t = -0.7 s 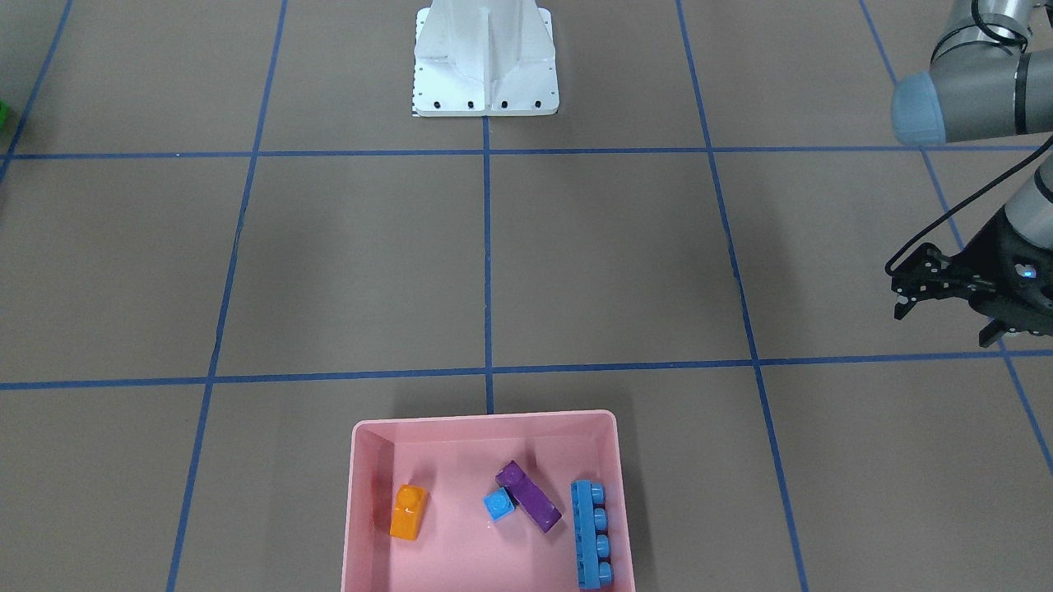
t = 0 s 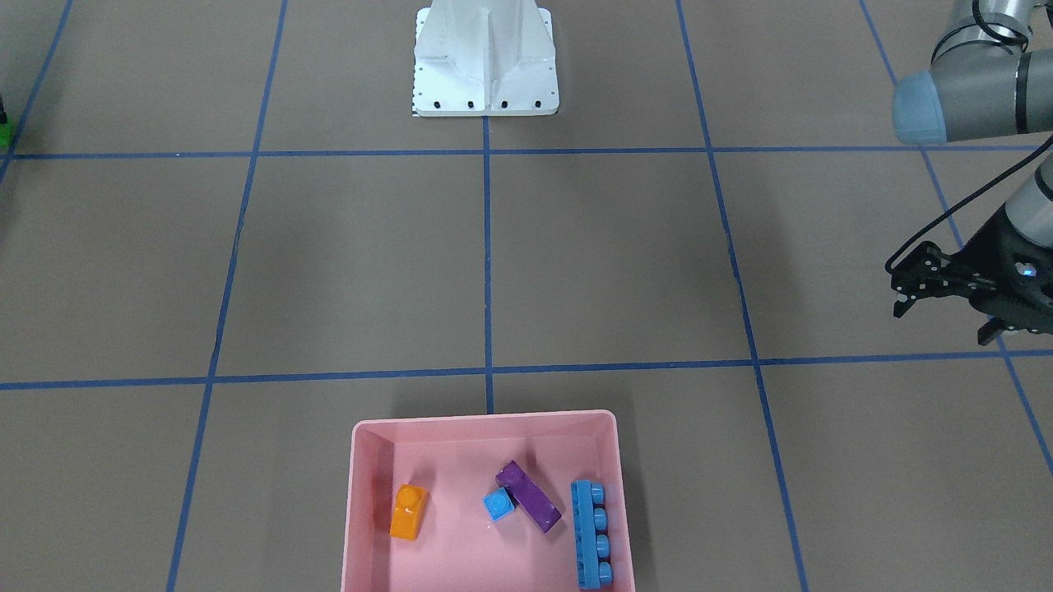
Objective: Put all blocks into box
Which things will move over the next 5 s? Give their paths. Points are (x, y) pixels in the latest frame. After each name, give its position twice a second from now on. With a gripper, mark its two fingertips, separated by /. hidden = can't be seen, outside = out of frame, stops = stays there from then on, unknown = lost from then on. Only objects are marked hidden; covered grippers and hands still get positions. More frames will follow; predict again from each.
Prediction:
green block: (0, 133) hidden hidden (18, 377) (179, 438) (337, 497) (396, 512) (446, 526) (437, 540) (433, 548) (433, 548)
robot's left gripper: (977, 338)/(899, 312) (981, 314)/(905, 291) (1019, 291)/(944, 272) outside outside outside outside outside outside outside outside
robot's right gripper: (6, 123)/outside outside outside (38, 362)/(5, 368) (189, 433)/(155, 438) (369, 480)/(336, 483) (468, 507)/(436, 509) (490, 506)/(410, 509) (414, 483)/(323, 489) (211, 447)/(119, 464) (8, 383)/outside

